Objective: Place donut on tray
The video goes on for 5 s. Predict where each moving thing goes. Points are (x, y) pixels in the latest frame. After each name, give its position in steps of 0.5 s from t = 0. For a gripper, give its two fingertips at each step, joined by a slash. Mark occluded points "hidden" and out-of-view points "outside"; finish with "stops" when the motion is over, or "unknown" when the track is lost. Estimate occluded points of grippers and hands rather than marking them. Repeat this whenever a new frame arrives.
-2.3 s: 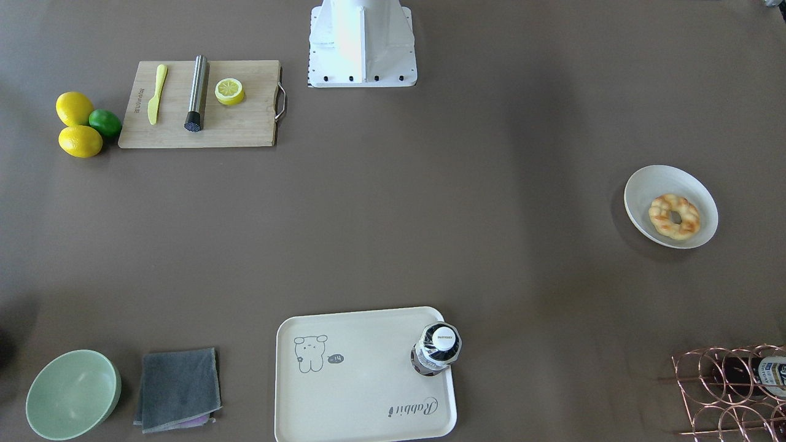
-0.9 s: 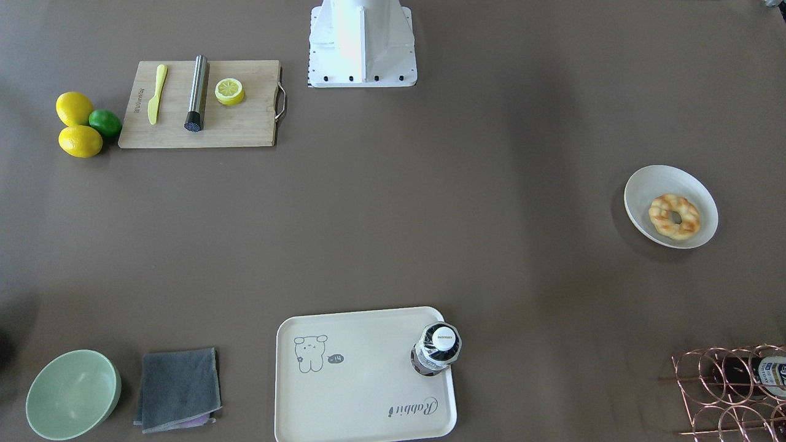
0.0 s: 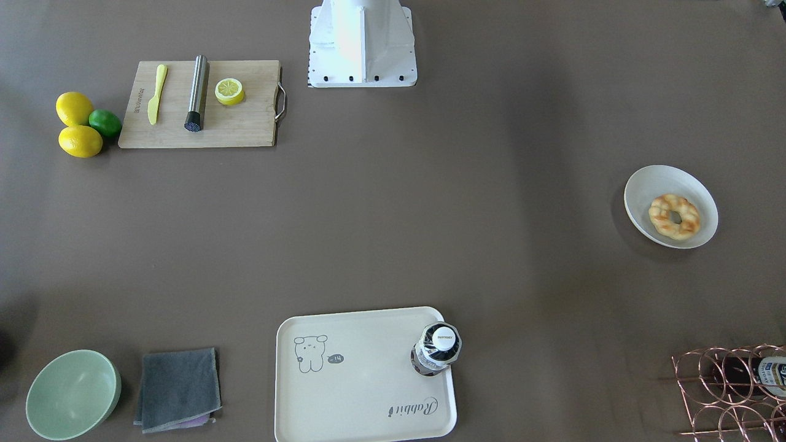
robot's left gripper: outside outside outside outside outside outside outside outside outside outside/(752, 168) (767, 191)/(725, 187)

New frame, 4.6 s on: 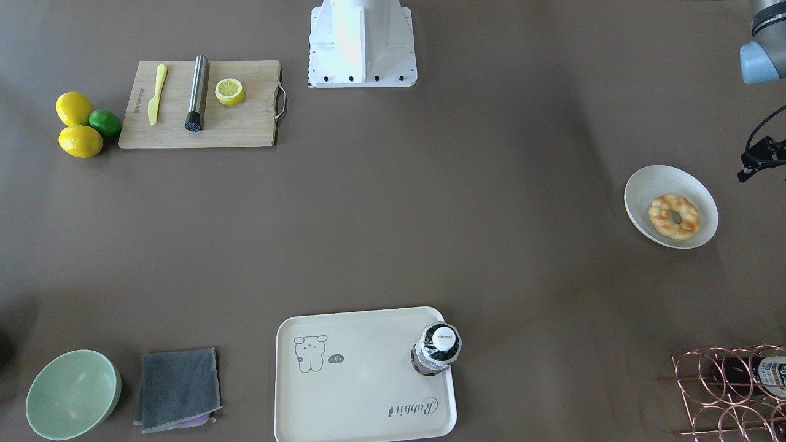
white shallow bowl: (671, 206) (671, 206) (671, 206) (671, 206) (671, 206) (637, 215) (587, 227) (520, 220) (434, 193) (369, 176) (345, 178)
golden twisted donut: (674, 216) (674, 216) (674, 216) (674, 216) (674, 216) (643, 226) (595, 241) (529, 235) (445, 208) (382, 191) (359, 193)
robot's left gripper: outside/(746, 175) (761, 194)/(720, 189) (742, 200)/(708, 196) (729, 203)/(703, 200) (721, 203)/(700, 201) (704, 206)/(702, 206) (659, 228)/(658, 228) (557, 203)/(556, 203) (454, 170)/(453, 170) (408, 159)/(407, 159) (371, 163)/(370, 163)
robot's right gripper: outside outside outside outside outside outside outside outside (53, 194)/(4, 201) (160, 187)/(115, 191) (234, 172)/(192, 175)

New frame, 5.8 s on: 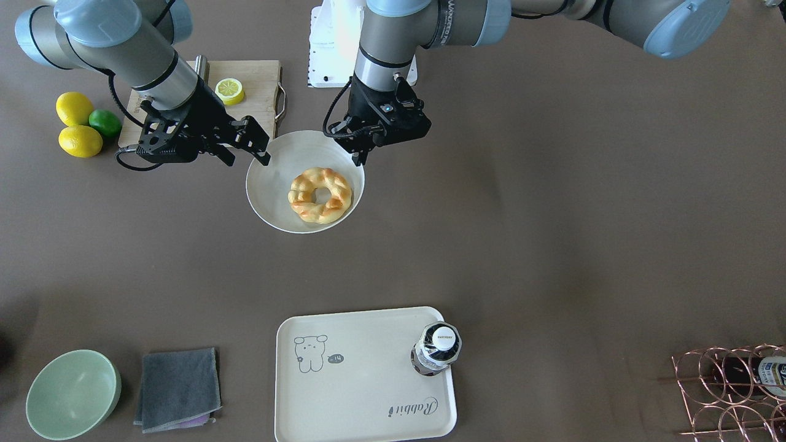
white shallow bowl: (305, 182) (303, 180) (303, 176) (305, 170) (312, 209) (320, 263) (328, 318) (332, 349) (335, 374) (346, 373) (350, 372)
golden twisted donut: (321, 195) (318, 193) (316, 188) (316, 181) (321, 221) (327, 277) (334, 333) (336, 365) (336, 389) (347, 388) (349, 387)
robot's left gripper: (361, 164)/(360, 164) (358, 162)/(357, 162) (357, 160)/(355, 160) (361, 159)/(349, 161) (393, 155)/(350, 164) (427, 152)/(386, 162) (468, 145)/(428, 158) (479, 147)/(441, 161) (478, 154)/(439, 166) (479, 157)/(440, 169) (482, 158)/(444, 171)
robot's right gripper: (268, 162)/(232, 163) (263, 164)/(241, 164) (254, 163)/(253, 163) (256, 160)/(255, 160) (256, 174)/(254, 174) (266, 239)/(265, 238) (282, 294)/(281, 293) (295, 316)/(294, 315) (302, 331)/(301, 330) (316, 325)/(315, 324) (324, 336)/(311, 320)

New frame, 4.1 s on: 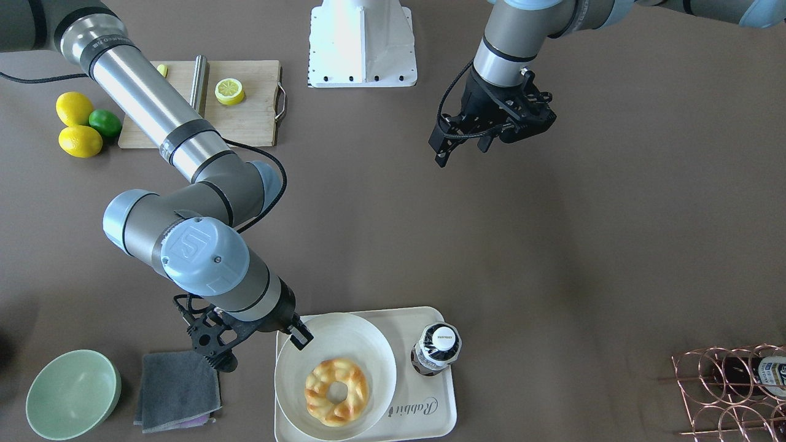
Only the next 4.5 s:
white shallow bowl: (335, 377) (348, 372) stops
robot's left gripper: (478, 155)/(439, 167) (479, 157)/(440, 169) (483, 158)/(444, 171) (516, 156)/(473, 169) (601, 158)/(549, 162) (725, 165)/(669, 161) outside/(754, 155) outside stops
robot's right gripper: (304, 331)/(303, 329) (317, 325)/(316, 323) (323, 339)/(308, 321) (299, 340)/(259, 311) (181, 301)/(129, 291) (40, 261)/outside outside outside outside outside

